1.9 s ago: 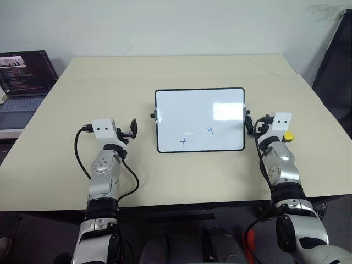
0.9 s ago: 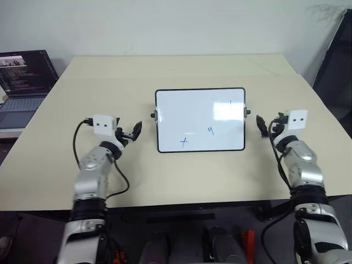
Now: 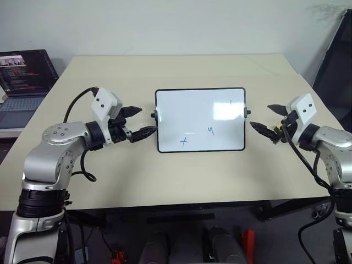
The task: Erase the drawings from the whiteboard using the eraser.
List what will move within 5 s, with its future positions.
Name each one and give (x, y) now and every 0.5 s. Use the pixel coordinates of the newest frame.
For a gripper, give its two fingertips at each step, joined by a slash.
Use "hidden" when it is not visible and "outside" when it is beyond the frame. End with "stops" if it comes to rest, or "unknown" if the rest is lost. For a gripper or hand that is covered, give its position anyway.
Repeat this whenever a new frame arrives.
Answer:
yellow and black eraser: (284, 134) (284, 134) (284, 134) (284, 134) (283, 132) (279, 121) (275, 111) (238, 111) (193, 126) (185, 130) (184, 130)
left gripper: (157, 128)/(142, 109) (162, 141)/(149, 122) (164, 144)/(151, 125) (163, 147)/(150, 128) (161, 146)/(148, 128) (156, 146)/(143, 128) (152, 146)/(138, 128) (149, 152)/(136, 133) (148, 159)/(135, 141) stops
right gripper: (250, 122)/(267, 106) (264, 119)/(285, 104) (273, 122)/(294, 106) (274, 128)/(291, 114) (274, 127)/(284, 123) (272, 119)/(281, 114) (270, 110)/(277, 104) (233, 113)/(239, 105) (188, 130)/(192, 120) (181, 135)/(185, 125) (180, 135)/(183, 125)

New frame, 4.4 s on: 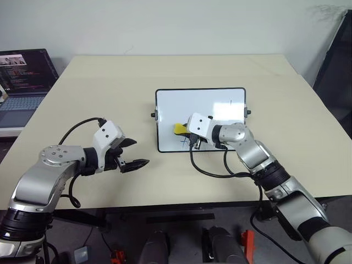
yellow and black eraser: (185, 130) (185, 130) (185, 137) (185, 145) (185, 140) (184, 134) (185, 139) (189, 140) (216, 132) (251, 125) (267, 125)
left gripper: (150, 161)/(137, 142) (150, 159)/(137, 141) (150, 158)/(137, 140) (150, 158)/(137, 139) (150, 157)/(137, 138) (150, 156)/(137, 137) (150, 154)/(137, 136) (150, 154)/(137, 135) (151, 150)/(138, 130) (152, 145)/(139, 125) (152, 145)/(140, 124)
right gripper: (181, 135)/(185, 125) (181, 135)/(184, 125) (181, 142)/(183, 132) (182, 149)/(184, 140) (182, 145)/(184, 135) (181, 138)/(182, 129) (182, 143)/(183, 134) (185, 144)/(187, 135) (211, 136)/(215, 126) (245, 130)/(250, 120) (260, 129)/(266, 119)

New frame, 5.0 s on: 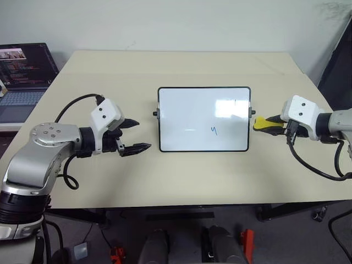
yellow and black eraser: (267, 125) (267, 117) (268, 117) (268, 117) (269, 119) (236, 118) (221, 120) (217, 129) (213, 132) (208, 127) (209, 138)
left gripper: (152, 145)/(140, 124) (154, 137)/(141, 116) (154, 131)/(139, 108) (153, 124)/(138, 101) (154, 123)/(139, 100) (157, 129)/(143, 106) (158, 131)/(145, 109) stops
right gripper: (260, 129)/(266, 119) (260, 123)/(266, 112) (260, 123)/(266, 112) (261, 123)/(267, 112) (262, 124)/(268, 113) (230, 123)/(235, 113) (217, 124)/(221, 116) (212, 133)/(216, 124) (208, 136)/(212, 127) (204, 131)/(207, 122) (205, 142)/(208, 133)

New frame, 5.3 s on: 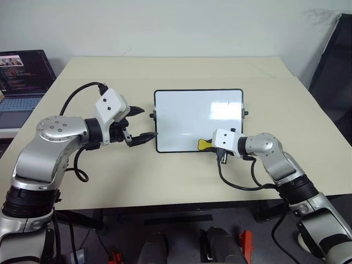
yellow and black eraser: (210, 145) (241, 131) (274, 116) (281, 110) (271, 97) (256, 96) (240, 91) (232, 104) (231, 119) (234, 131) (233, 142)
left gripper: (158, 134)/(145, 111) (154, 134)/(141, 112) (151, 135)/(137, 113) (152, 135)/(139, 113) (153, 135)/(140, 113) (154, 134)/(141, 112) (153, 135)/(141, 113) (153, 137)/(141, 114) (153, 138)/(140, 115) (151, 139)/(137, 117) (145, 142)/(132, 120)
right gripper: (205, 149)/(208, 140) (235, 135)/(240, 126) (268, 120)/(274, 111) (276, 113)/(282, 104) (268, 99)/(274, 91) (253, 99)/(259, 90) (237, 94)/(242, 86) (228, 107)/(233, 99) (228, 121)/(231, 114) (237, 128)/(239, 123) (262, 128)/(262, 125)

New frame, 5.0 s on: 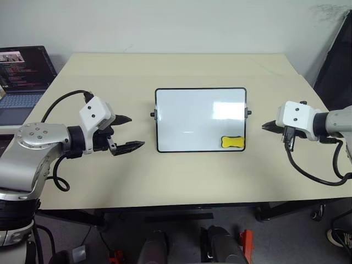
yellow and black eraser: (233, 142) (233, 142) (240, 136) (252, 127) (265, 118) (281, 127) (293, 141) (292, 141) (292, 141) (292, 141) hidden
left gripper: (145, 142)/(132, 120) (146, 143)/(133, 121) (146, 142)/(133, 120) (145, 142)/(132, 120) (145, 141)/(131, 120) (165, 150)/(155, 128) (177, 156)/(168, 133) (177, 156)/(169, 132) (174, 148)/(163, 125) (164, 133)/(149, 111) (118, 102)/(90, 98)
right gripper: (262, 128)/(262, 125) (237, 151)/(238, 134) (238, 148)/(240, 128) (249, 136)/(253, 121) (260, 124)/(266, 113) (278, 129)/(286, 122) (288, 142)/(298, 136) (282, 143)/(301, 133) (274, 137)/(294, 123) (259, 124)/(277, 108) (254, 118)/(282, 110)

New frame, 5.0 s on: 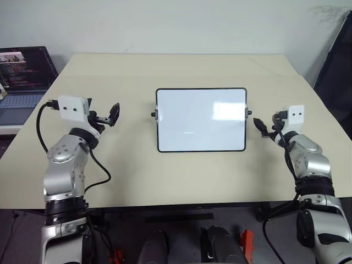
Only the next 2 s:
left gripper: (118, 102)/(90, 98) (126, 123)/(96, 125) (121, 123)/(91, 127) (123, 120)/(93, 124) (123, 120)/(92, 124)
right gripper: (254, 118)/(282, 110) (246, 119)/(276, 116) (241, 121)/(270, 121) (241, 121)/(269, 122) (243, 117)/(271, 116)

